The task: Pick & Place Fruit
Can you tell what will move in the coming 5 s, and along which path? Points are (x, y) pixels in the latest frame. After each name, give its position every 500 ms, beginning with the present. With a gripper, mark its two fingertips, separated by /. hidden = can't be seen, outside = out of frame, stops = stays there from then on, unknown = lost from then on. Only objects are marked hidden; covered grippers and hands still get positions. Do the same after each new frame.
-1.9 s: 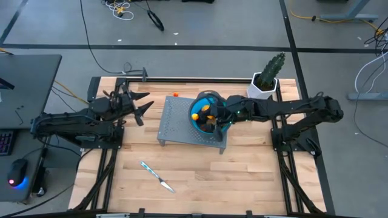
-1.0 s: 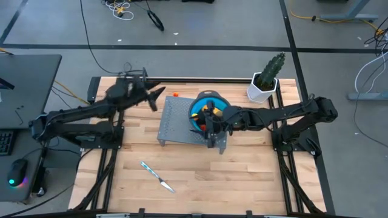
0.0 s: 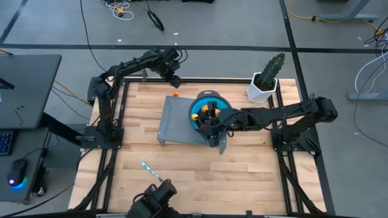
small red-orange toy fruit: (176, 96) hidden hidden (176, 96) (176, 96) (176, 96) hidden hidden hidden hidden (189, 79)
blue and gray fruit bowl: (210, 114) (209, 115) (209, 117) (209, 117) (211, 114) (214, 111) (215, 110) (214, 109) stops
robot's left gripper: (172, 81)/(177, 85) (169, 93)/(174, 97) (170, 97)/(174, 102) (174, 88)/(179, 93) (175, 90)/(180, 94) (175, 94)/(180, 98) (174, 92)/(179, 97) (173, 92)/(176, 95) (174, 84)/(176, 87) (173, 78)/(175, 81) (183, 69)/(185, 72)
robot's right gripper: (196, 128)/(195, 118) (195, 128)/(194, 117) (196, 128)/(196, 118) (197, 129)/(196, 118) (198, 126)/(198, 116) (201, 122)/(202, 112) (201, 122)/(202, 112) (201, 122)/(202, 112) (201, 116)/(203, 106) (203, 110)/(206, 100) (210, 106)/(216, 96)

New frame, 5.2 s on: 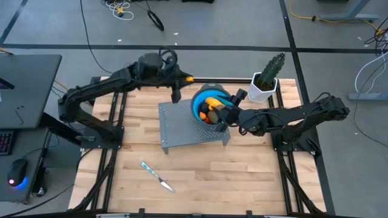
small red-orange toy fruit: (189, 79) (195, 87) (201, 94) (204, 99) (204, 99) (204, 99) (203, 101) stops
blue and gray fruit bowl: (213, 107) (213, 107) (213, 107) (213, 107) (213, 107) (212, 107) (211, 110) (209, 112) (209, 112) (209, 111) (206, 113)
robot's left gripper: (192, 76)/(193, 81) (206, 92)/(207, 97) (199, 92)/(200, 102) (180, 100)/(180, 109) (165, 110)/(166, 117) (161, 109)/(162, 117) (161, 110)/(162, 117) (161, 110)/(162, 117) (153, 102)/(156, 107) (155, 103)/(157, 107) (157, 104)/(159, 107)
robot's right gripper: (211, 105)/(217, 96) (217, 104)/(223, 95) (220, 103)/(227, 94) (224, 129)/(228, 119) (233, 139)/(237, 130) (229, 135)/(233, 127) (222, 143)/(225, 135) (226, 142)/(230, 134) (232, 121)/(237, 113) (230, 114)/(236, 106) (225, 123)/(230, 114)

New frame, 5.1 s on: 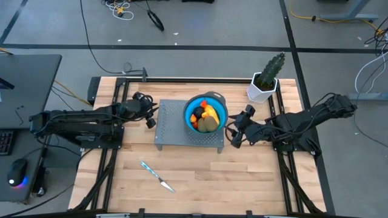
robot's left gripper: (157, 104)/(159, 107) (157, 103)/(159, 106) (155, 106)/(155, 110) (155, 137)/(153, 142) (147, 164)/(145, 168) (152, 166)/(148, 174) stops

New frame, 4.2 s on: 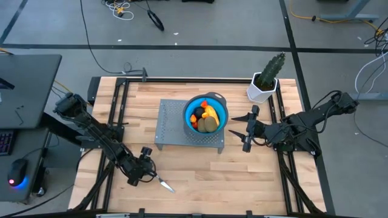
knife with blue patterned handle: (158, 177) (158, 176) (158, 174) (158, 173) (162, 165) (161, 124) (165, 113) (170, 112) (170, 114) (173, 117) (172, 118)
robot's left gripper: (153, 167)/(150, 174) (153, 165)/(150, 171) (152, 169)/(151, 171) (152, 168)/(152, 170) (155, 160)/(155, 162) (153, 130)/(154, 131) (162, 122)/(163, 123) (169, 120)/(170, 120) (168, 120)/(169, 120) (169, 122)/(170, 122) (169, 124)/(171, 124)

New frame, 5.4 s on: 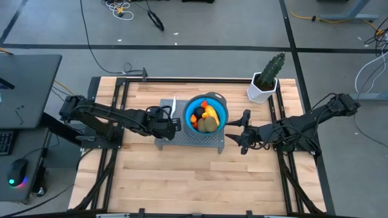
robot's left gripper: (170, 125)/(172, 125) (169, 126)/(171, 126) (169, 127)/(171, 127) (167, 128)/(173, 128) (158, 123)/(164, 124) (159, 112)/(164, 116) (176, 106)/(178, 114) (187, 99)/(189, 108) (198, 98)/(197, 106) (193, 94)/(192, 103) (190, 93)/(190, 98)
robot's right gripper: (225, 134)/(225, 124) (225, 134)/(225, 124) (225, 134)/(226, 124) (225, 134)/(226, 124) (225, 134)/(226, 124) (226, 130)/(228, 120) (228, 149)/(226, 138) (222, 137)/(221, 126) (214, 129)/(215, 119) (212, 119)/(213, 111) (227, 121)/(226, 119)

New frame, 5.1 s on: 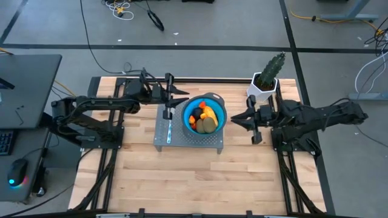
robot's left gripper: (189, 93)/(189, 97) (171, 89)/(171, 90) (144, 90)/(144, 91) (134, 96)/(134, 96) (128, 97)/(128, 97) (128, 99)/(128, 99) (136, 102)/(136, 102) (147, 108)/(147, 108) (149, 109)/(149, 109) stops
robot's right gripper: (230, 120)/(230, 119) (241, 115)/(240, 113) (249, 110)/(249, 109) (260, 104)/(260, 102) (269, 101)/(269, 100) (278, 103)/(278, 102) (263, 106)/(263, 104) (249, 111)/(249, 110) (245, 115)/(245, 114) stops

